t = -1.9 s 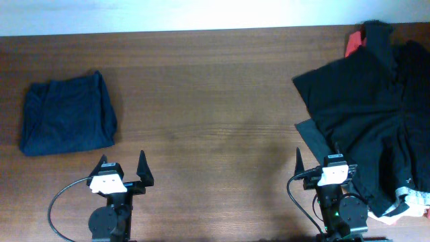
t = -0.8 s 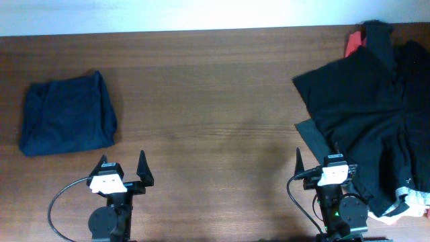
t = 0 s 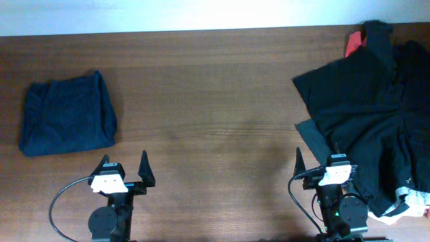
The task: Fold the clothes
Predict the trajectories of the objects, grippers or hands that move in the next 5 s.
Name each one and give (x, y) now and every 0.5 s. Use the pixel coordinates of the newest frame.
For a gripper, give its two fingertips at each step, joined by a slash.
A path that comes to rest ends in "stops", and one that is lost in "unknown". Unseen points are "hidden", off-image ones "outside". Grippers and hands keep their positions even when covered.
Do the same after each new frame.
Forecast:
black shorts: (373, 121) (373, 121) (373, 121) (375, 121) (329, 111) (310, 108) (310, 108) (252, 107) (193, 106) stops
dark T-shirt with white lettering: (376, 131) (376, 131) (376, 131) (376, 131) (377, 129) (378, 128) (378, 128) (374, 128) (370, 128) (382, 121) (391, 128)
robot's left gripper: (108, 155)/(143, 152) (109, 143)/(144, 139) (119, 138)/(153, 135) (120, 138)/(153, 135) (120, 138)/(153, 135) (173, 138)/(199, 138) (252, 159)/(271, 165) (137, 93)/(137, 93) (144, 160)/(170, 144) (153, 164)/(180, 151) (152, 164)/(179, 152)
robot's right gripper: (299, 148)/(335, 144) (299, 126)/(334, 122) (292, 96)/(319, 90) (317, 102)/(318, 102) (216, 64)/(246, 53) (318, 124)/(354, 128) (325, 124)/(359, 134) (322, 123)/(356, 134) (325, 120)/(330, 122) (347, 161)/(349, 161) (307, 118)/(319, 124)

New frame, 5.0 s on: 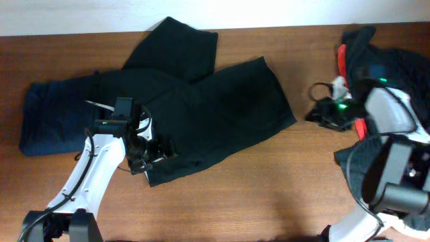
black shorts: (193, 106) (214, 113) (217, 114) (196, 104) (196, 112) (196, 112) (197, 112) (209, 113) (235, 113) (218, 111) (208, 112)
robot's left gripper: (152, 164)/(179, 152) (154, 173)/(181, 160) (186, 165)/(200, 158) (135, 121)/(139, 118) (144, 184)/(169, 164) (151, 190)/(157, 172) (161, 196)/(164, 185) (158, 168)/(158, 168) (174, 166)/(174, 166) (142, 150)/(143, 148) (123, 165)/(139, 139)
robot's right gripper: (307, 118)/(319, 124) (327, 137)/(328, 137) (331, 148)/(331, 148) (283, 147)/(283, 147) (293, 137)/(294, 137) (292, 137)/(294, 138) (292, 137)/(295, 138) (317, 131)/(317, 131) (337, 91)/(338, 91) (258, 50)/(258, 50) (270, 91)/(284, 91)

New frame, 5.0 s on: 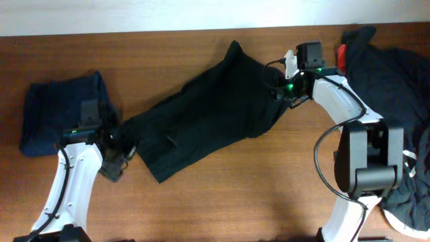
black shorts: (208, 112) (212, 113) (221, 120) (232, 123) (224, 131) (220, 140) (226, 146) (232, 151) (236, 155) (241, 158) (247, 164)
robot's left gripper: (123, 165)/(139, 139) (145, 176)/(164, 152) (143, 177)/(163, 152) (143, 167)/(162, 144) (156, 156)/(156, 156) (142, 126)/(142, 126) (171, 118)/(171, 118) (243, 130)/(243, 130) (179, 82)/(199, 78) (173, 153)/(192, 149) (204, 129)/(228, 130)
robot's right gripper: (270, 91)/(284, 91) (298, 132)/(303, 133) (279, 108)/(283, 109) (311, 124)/(323, 129) (287, 112)/(292, 113) (183, 161)/(183, 161) (272, 146)/(272, 146) (271, 151)/(271, 151) (255, 120)/(261, 120) (279, 155)/(285, 154) (286, 120)/(311, 119)

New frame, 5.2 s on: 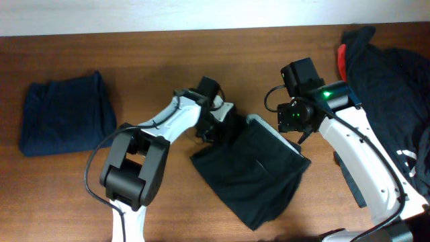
black shorts: (252, 168) (253, 171) (219, 153) (114, 101) (76, 99) (71, 104) stops
robot's left gripper: (223, 140)/(234, 142) (223, 130)/(244, 135) (217, 135)/(237, 144) (122, 87)/(123, 87) (21, 90)/(45, 85) (112, 130)/(147, 127) (87, 180)/(131, 178) (93, 194)/(135, 192) (93, 194)/(135, 192) (93, 194)/(135, 192) (94, 176)/(135, 174)
robot's right gripper: (286, 121)/(311, 120) (286, 122)/(312, 121) (286, 123)/(312, 121) (286, 123)/(312, 122) (286, 124)/(313, 123) (303, 131)/(337, 141) (314, 146)/(350, 153) (305, 155)/(343, 150) (297, 144)/(333, 139) (291, 150)/(327, 143) (291, 150)/(326, 143)

